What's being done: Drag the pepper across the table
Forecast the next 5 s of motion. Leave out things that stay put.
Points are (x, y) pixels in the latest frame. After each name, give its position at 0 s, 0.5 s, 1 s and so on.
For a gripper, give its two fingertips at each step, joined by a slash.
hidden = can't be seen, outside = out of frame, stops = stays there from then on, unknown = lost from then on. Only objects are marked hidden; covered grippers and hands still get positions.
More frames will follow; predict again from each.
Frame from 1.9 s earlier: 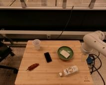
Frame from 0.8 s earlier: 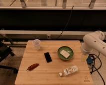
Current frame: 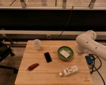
robot's right gripper: (78, 62)/(75, 50) (75, 62)/(71, 50) (69, 62)/(64, 50) (64, 61)/(57, 51) (58, 62)/(51, 52) (53, 63)/(45, 54) (49, 65)/(41, 57) (46, 67)/(37, 60) (44, 68)/(35, 62) (43, 69)/(34, 63) (42, 69)/(32, 64)

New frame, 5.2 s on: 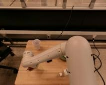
red pepper: (33, 67) (33, 67) (33, 67) (33, 67) (33, 67) (35, 67) (36, 67) (36, 66) (37, 66) (38, 66) (40, 65)
robot's right gripper: (42, 69)/(32, 65) (41, 69)/(31, 65) (41, 69)/(30, 66) (40, 69)/(29, 66) (38, 68)/(30, 67) (35, 68)/(33, 67) (36, 67)/(35, 67) (37, 67)/(36, 67) (38, 67)/(35, 66) (39, 66)/(38, 66) (41, 66)/(39, 66)

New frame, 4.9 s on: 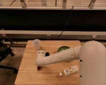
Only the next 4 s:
red pepper: (40, 65) (43, 65) (44, 65) (44, 65) (45, 65) (47, 64) (48, 64) (49, 64) (50, 64)
black phone: (48, 57) (48, 57) (48, 57) (48, 57) (49, 57) (49, 57) (50, 56) (50, 56) (51, 57)
robot's right gripper: (41, 66)/(39, 66) (43, 65)/(42, 65) (44, 65)/(43, 65) (45, 65)/(44, 64) (46, 65)/(45, 64) (47, 65)/(46, 64) (49, 65)/(48, 64) (49, 65)/(48, 64) (50, 65)/(49, 64)

